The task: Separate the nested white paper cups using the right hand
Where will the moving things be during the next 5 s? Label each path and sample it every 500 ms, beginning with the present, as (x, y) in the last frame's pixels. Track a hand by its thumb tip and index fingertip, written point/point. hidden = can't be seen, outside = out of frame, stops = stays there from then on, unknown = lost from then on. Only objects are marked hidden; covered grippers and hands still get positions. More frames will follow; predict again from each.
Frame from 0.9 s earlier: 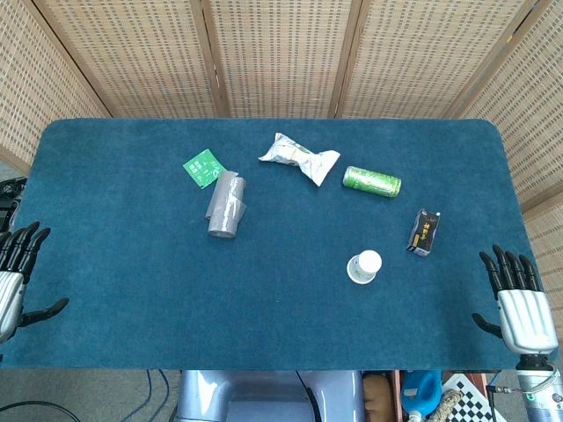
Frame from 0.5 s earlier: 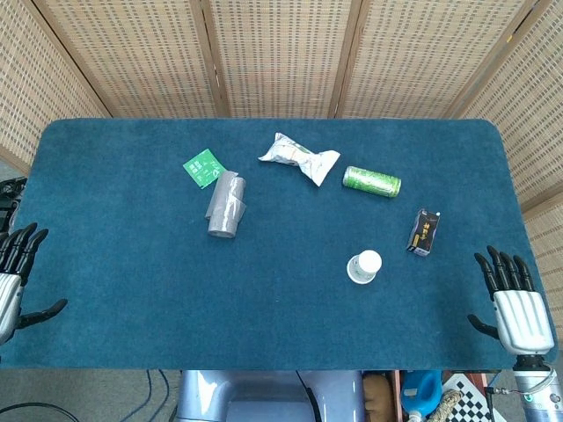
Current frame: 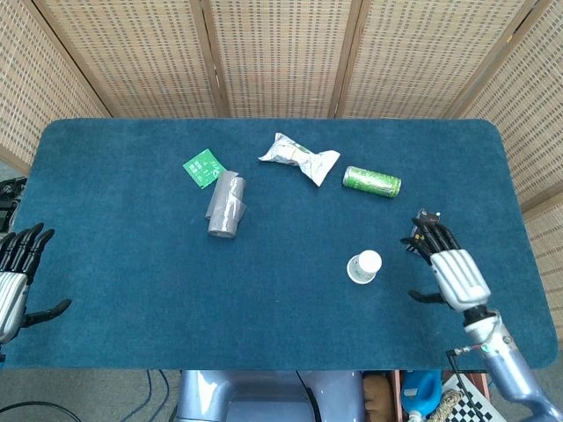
outer white paper cup: (364, 266) (364, 266) (364, 266) (364, 266) (364, 266) (363, 267) (363, 267) (360, 266) (361, 261) (382, 257) (412, 259)
right robot hand: (409, 293)/(401, 240) (369, 274)/(362, 234) (369, 276)/(363, 238) (366, 278)/(361, 241) (367, 277)/(362, 244) (368, 275)/(364, 249) (367, 275)/(362, 250) (365, 276)/(360, 250) (368, 273)/(362, 245) (390, 269)/(384, 241) (418, 269)/(414, 242)

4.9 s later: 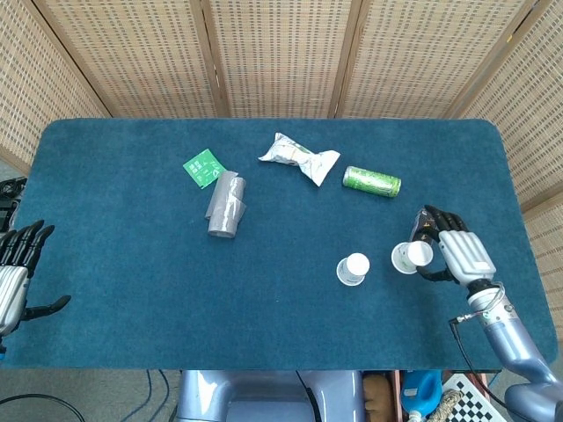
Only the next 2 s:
outer white paper cup: (412, 257) (415, 269) (413, 270) stops
right robot hand: (417, 267)/(413, 240) (421, 278)/(416, 251) (420, 284)/(416, 237) (423, 293)/(421, 230) (442, 309)/(442, 248)

